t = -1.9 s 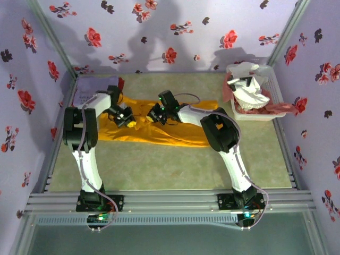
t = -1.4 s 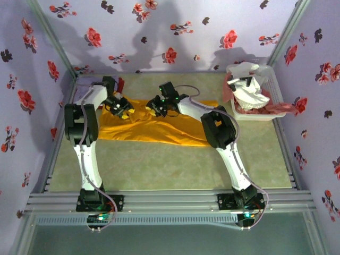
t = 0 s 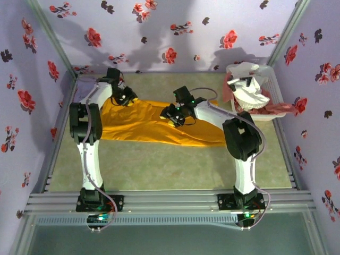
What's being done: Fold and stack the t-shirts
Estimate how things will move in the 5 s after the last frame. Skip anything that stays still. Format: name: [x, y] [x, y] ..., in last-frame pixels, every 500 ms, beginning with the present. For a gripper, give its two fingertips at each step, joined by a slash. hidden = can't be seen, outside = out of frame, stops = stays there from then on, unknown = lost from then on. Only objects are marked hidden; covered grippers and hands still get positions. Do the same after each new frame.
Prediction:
robot's left gripper: [133, 102]/[136, 100] [130, 106]/[136, 101] [164, 124]/[172, 121] [176, 132]/[184, 130] [184, 127]/[185, 127] [181, 129]/[187, 125] [180, 132]/[187, 127] [178, 135]/[185, 130] stops
robot's right gripper: [162, 117]/[169, 123] [195, 126]/[204, 129] [219, 139]/[228, 143] [219, 139]/[228, 143] [214, 135]/[223, 140] [213, 134]/[221, 140] [212, 133]/[221, 139] [209, 129]/[217, 135] [206, 144]/[213, 152] [208, 139]/[215, 146] [218, 145]/[222, 148]

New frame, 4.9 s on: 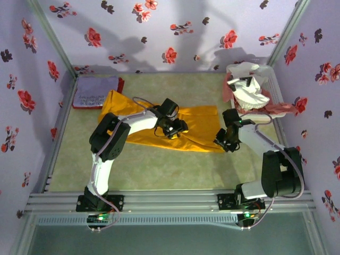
robot's left gripper: [179, 136]/[187, 132] [179, 136]/[187, 132] [179, 137]/[187, 133] [178, 138]/[186, 134] [172, 133]/[180, 128] [123, 134]/[130, 128] [116, 141]/[124, 135] [114, 145]/[123, 139] [114, 136]/[120, 132] [99, 126]/[107, 121] [103, 131]/[108, 128]
robot's right gripper: [217, 144]/[221, 147] [220, 147]/[224, 149] [222, 143]/[222, 144] [223, 136]/[225, 137] [218, 131]/[222, 134] [205, 143]/[209, 145] [209, 138]/[214, 140] [207, 139]/[213, 141] [199, 138]/[205, 141] stops

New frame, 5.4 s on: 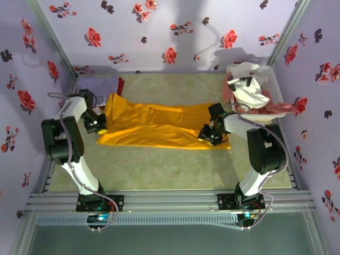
orange t-shirt: [163, 125] [164, 126] [165, 130] [166, 132] [166, 132] [166, 132] [166, 132] [165, 131] stops
robot's left gripper: [104, 132]/[105, 132] [101, 138]/[101, 138] [101, 153]/[101, 153] [93, 153]/[101, 150] [104, 124]/[111, 119] [115, 127]/[120, 124] [117, 122]/[118, 122] [114, 116]/[119, 113] [115, 119]/[119, 117] [117, 116]/[117, 116] [118, 107]/[118, 107]
robot's right gripper: [201, 139]/[207, 143] [204, 141]/[211, 144] [206, 143]/[213, 146] [209, 145]/[218, 148] [207, 130]/[216, 133] [206, 128]/[215, 132] [208, 124]/[216, 127] [208, 121]/[217, 125] [207, 129]/[216, 133] [207, 130]/[215, 134] [208, 118]/[217, 121]

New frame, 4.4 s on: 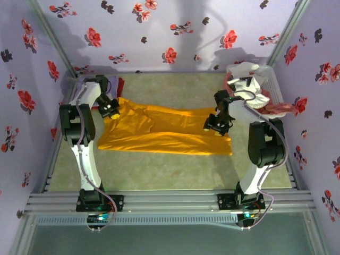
robot's left gripper: [117, 117]/[118, 117] [117, 109]/[117, 108] [120, 96]/[121, 96] [121, 91]/[121, 90] [122, 89]/[122, 89] [122, 89]/[122, 89] [119, 88]/[120, 88] [116, 102]/[116, 101] [116, 127]/[117, 126] [118, 110]/[118, 110] [119, 110]/[119, 109]
robot's right gripper: [207, 130]/[215, 134] [208, 121]/[216, 124] [215, 115]/[221, 116] [217, 112]/[223, 112] [218, 115]/[221, 115] [220, 113]/[220, 113] [223, 115]/[223, 115] [225, 125]/[225, 125] [220, 131]/[228, 131] [171, 125]/[177, 125] [135, 124]/[140, 123]

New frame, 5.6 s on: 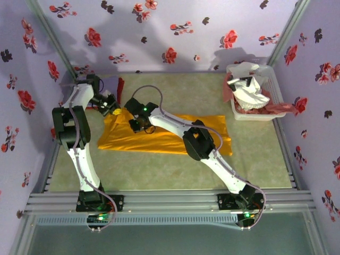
robot's left gripper: [120, 112]/[120, 111] [121, 115]/[121, 115] [119, 114]/[120, 114] [116, 114]/[117, 114] [114, 128]/[115, 128] [115, 145]/[117, 143] [107, 126]/[113, 120] [111, 117]/[115, 114] [111, 120]/[115, 117] [114, 116]/[119, 113] [135, 130]/[135, 130]
robot's right gripper: [136, 129]/[139, 128] [133, 132]/[139, 130] [138, 131]/[139, 131] [140, 125]/[140, 125] [146, 133]/[147, 133] [146, 141]/[150, 139] [158, 134]/[165, 132] [174, 114]/[181, 115] [185, 122]/[192, 123] [192, 125]/[199, 126] [198, 139]/[199, 139]

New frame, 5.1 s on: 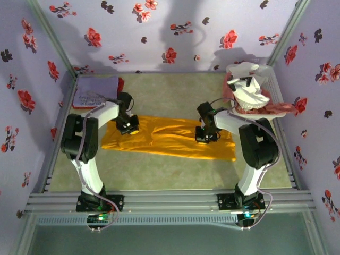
orange t-shirt: [168, 136] [180, 134] [184, 133] [184, 133] [178, 137] [176, 137] [182, 130] [183, 128] [180, 132] [177, 131] [171, 130]
robot's left gripper: [136, 132]/[136, 132] [149, 118]/[150, 118] [159, 102]/[160, 102] [137, 102]/[138, 102] [135, 111]/[135, 111] [148, 110]/[148, 110] [163, 94]/[163, 94] [164, 85]/[164, 85] [159, 98]/[159, 98] [160, 98]/[160, 98] [163, 95]/[163, 94]
robot's right gripper: [201, 142]/[201, 142] [208, 152]/[208, 152] [201, 135]/[201, 135] [183, 138]/[183, 138] [164, 143]/[165, 143] [188, 129]/[188, 129] [203, 148]/[203, 148] [194, 160]/[195, 160] [181, 166]/[181, 166] [173, 164]/[173, 164] [155, 165]/[155, 165]

